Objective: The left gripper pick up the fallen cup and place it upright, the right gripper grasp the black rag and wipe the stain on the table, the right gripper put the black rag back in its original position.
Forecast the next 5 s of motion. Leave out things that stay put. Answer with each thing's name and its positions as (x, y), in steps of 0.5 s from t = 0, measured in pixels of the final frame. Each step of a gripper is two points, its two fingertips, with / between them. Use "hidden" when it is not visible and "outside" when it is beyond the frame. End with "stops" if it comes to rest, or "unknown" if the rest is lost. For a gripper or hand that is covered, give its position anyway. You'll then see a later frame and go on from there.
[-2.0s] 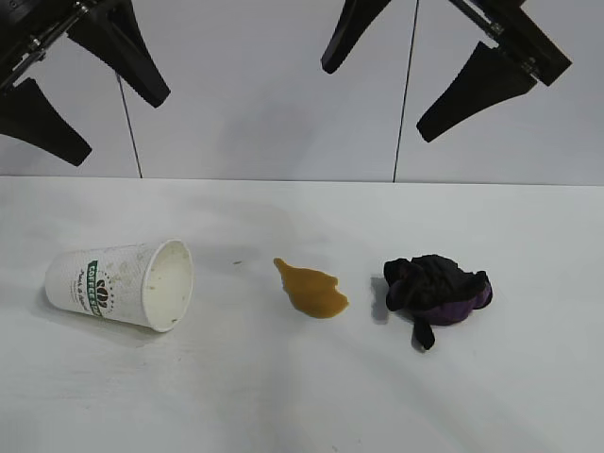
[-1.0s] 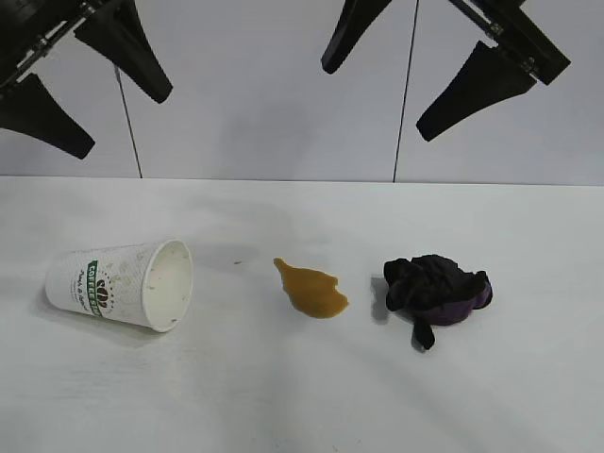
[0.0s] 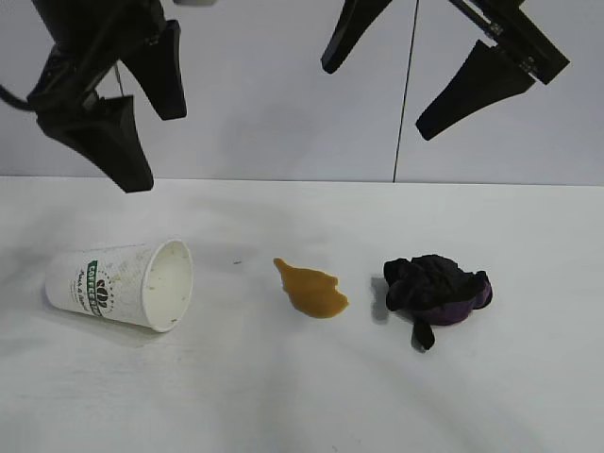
white paper cup: (121, 285) (121, 285) (120, 285) (118, 282) (122, 274) (146, 242) (164, 200) (148, 133) (134, 202) (137, 227) (132, 230)
robot's left gripper: (172, 140)/(141, 188) (164, 200)/(128, 254) (165, 257)/(129, 310) (175, 269)/(139, 320) (174, 271)/(147, 312) (227, 180)/(230, 220) (188, 156)/(202, 179) (164, 82)/(172, 99) (141, 166)/(148, 192) (144, 194)/(151, 220) (141, 197)/(148, 224)
robot's right gripper: (346, 86)/(404, 126) (346, 86)/(404, 126) (347, 87)/(405, 126) (352, 92)/(411, 128) stops

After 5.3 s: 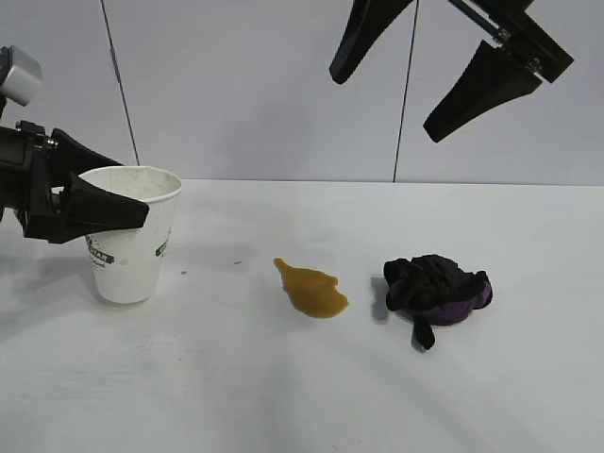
robot's left gripper: (141, 195)/(149, 226) (137, 196)/(147, 231) (126, 213)/(141, 240) (125, 231)/(134, 264) (58, 286)/(73, 314) outside outside stops

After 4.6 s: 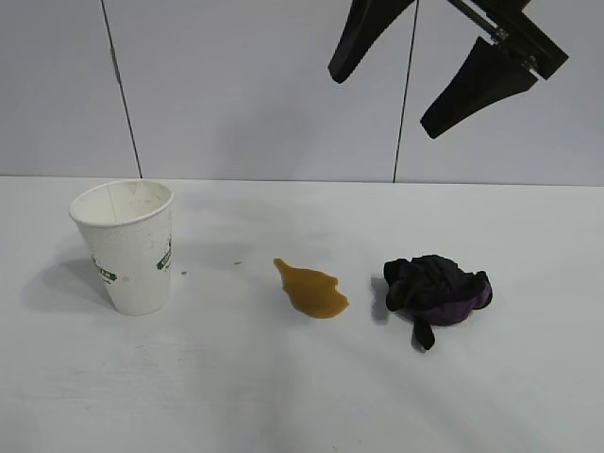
black and purple rag: (436, 293) (436, 293) (436, 293) (436, 293) (439, 293) (421, 224) (299, 225) (299, 297) (303, 294) (293, 267) (324, 261)
robot's right gripper: (354, 92)/(411, 125) (383, 120)/(440, 141) (417, 235)/(469, 233) (412, 275)/(464, 269) (435, 283)/(439, 283) (417, 204)/(419, 205) (298, 205)/(301, 205) (294, 293)/(296, 293) (300, 287)/(302, 287) (289, 252)/(291, 252) (303, 257)/(305, 257)

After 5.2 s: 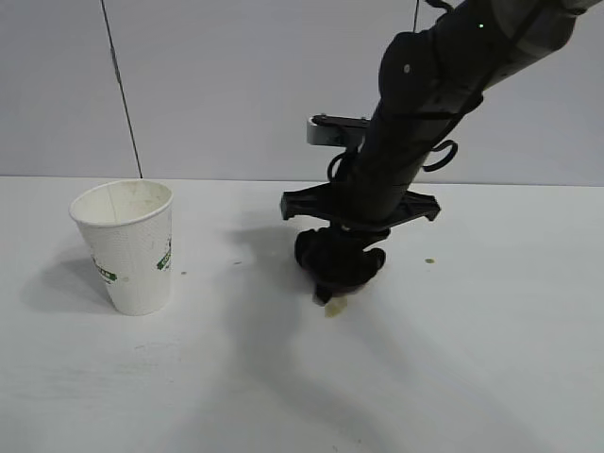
black and purple rag: (338, 261) (347, 313) (304, 318) (319, 271) (296, 255) (371, 250) (374, 274) (355, 302) (376, 309) (410, 299) (408, 298)
robot's right gripper: (339, 259)/(341, 259) (342, 309)/(344, 309) (295, 318)/(297, 317) (306, 261)/(308, 261) (287, 249)/(289, 250) (374, 258)/(376, 258) (465, 265)/(467, 265) (374, 298)/(376, 298) (384, 310)/(386, 310) (392, 287)/(423, 279) (437, 208)/(486, 205)

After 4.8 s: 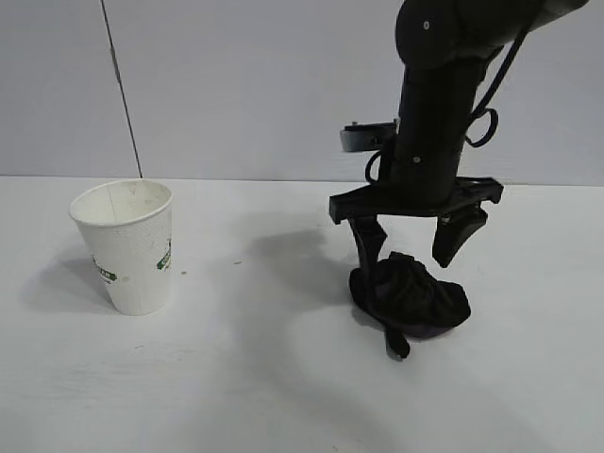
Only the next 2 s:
robot's right gripper: (381, 273)/(426, 266) (597, 146)/outside outside stops

